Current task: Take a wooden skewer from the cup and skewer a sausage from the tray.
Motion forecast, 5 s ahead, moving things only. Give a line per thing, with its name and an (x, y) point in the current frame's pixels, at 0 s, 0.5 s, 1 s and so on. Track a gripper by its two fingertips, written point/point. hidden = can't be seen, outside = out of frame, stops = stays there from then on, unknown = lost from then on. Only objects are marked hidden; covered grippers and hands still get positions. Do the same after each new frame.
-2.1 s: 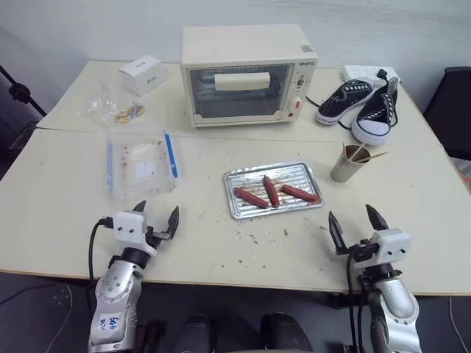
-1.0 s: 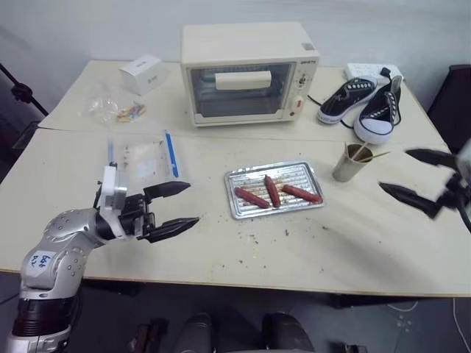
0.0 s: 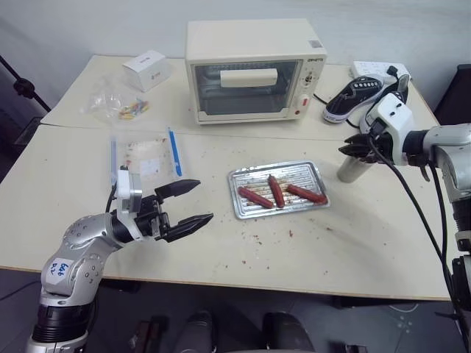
wooden skewer: (351, 160) (361, 146) (301, 131) (261, 129) (252, 139) (248, 141) (194, 180) (163, 206) (179, 199) (182, 198) (183, 198)
metal cup: (356, 163) (361, 169) (364, 169) stops
left gripper: (201, 182)/(214, 215) (203, 175)/(217, 210) (222, 158)/(235, 194) (239, 126)/(261, 158) (253, 133)/(264, 150) (255, 132)/(258, 138) (198, 174)/(201, 179) (169, 201)/(171, 205) (184, 193)/(187, 198) (188, 192)/(191, 197) (189, 193)/(191, 197)
right gripper: (338, 149)/(344, 141) (350, 130)/(352, 127) (319, 89)/(321, 85) (291, 85)/(293, 81) (280, 98)/(281, 93) (279, 120)/(281, 115) (331, 194)/(342, 176) (345, 234)/(361, 206) (300, 204)/(313, 180) (291, 199)/(301, 180) (293, 199)/(300, 186)

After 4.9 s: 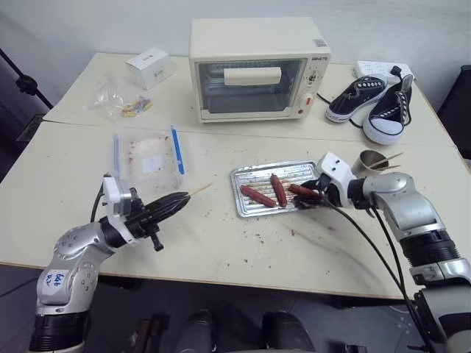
wooden skewer: (183, 199) (183, 198) (184, 198) (184, 198) (190, 200) (206, 205) (222, 210) (230, 213) stops
red sausage: (309, 193) (308, 194) (307, 194) (307, 195) (304, 197) (297, 202) (290, 206) (285, 209) stops
left gripper: (188, 193)/(191, 197) (189, 192)/(191, 196) (189, 192)/(192, 196) (190, 192)/(193, 196) (195, 194)/(197, 199) (208, 201)/(209, 206) (220, 207)/(221, 213) (227, 210)/(227, 215) stops
right gripper: (293, 199)/(300, 185) (294, 196)/(300, 187) (295, 196)/(301, 187) (296, 195)/(301, 186) (293, 197)/(299, 189) (287, 205)/(291, 195) (280, 212)/(283, 202) (275, 216)/(278, 206) stops

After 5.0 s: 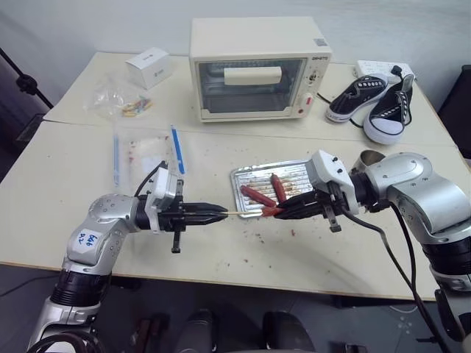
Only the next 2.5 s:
wooden skewer: (232, 213) (236, 212) (239, 211) (228, 201) (193, 177) (159, 153)
red sausage: (283, 210) (281, 210) (275, 209) (256, 196) (217, 165) (178, 134)
left gripper: (229, 210)/(229, 215) (232, 209)/(232, 214) (236, 208)/(236, 214) (224, 199)/(224, 204) (189, 177)/(191, 182) (154, 156)/(158, 159)
right gripper: (273, 216)/(276, 206) (271, 216)/(273, 206) (266, 216)/(268, 205) (269, 214)/(274, 198) (288, 211)/(298, 183) (307, 208)/(323, 168)

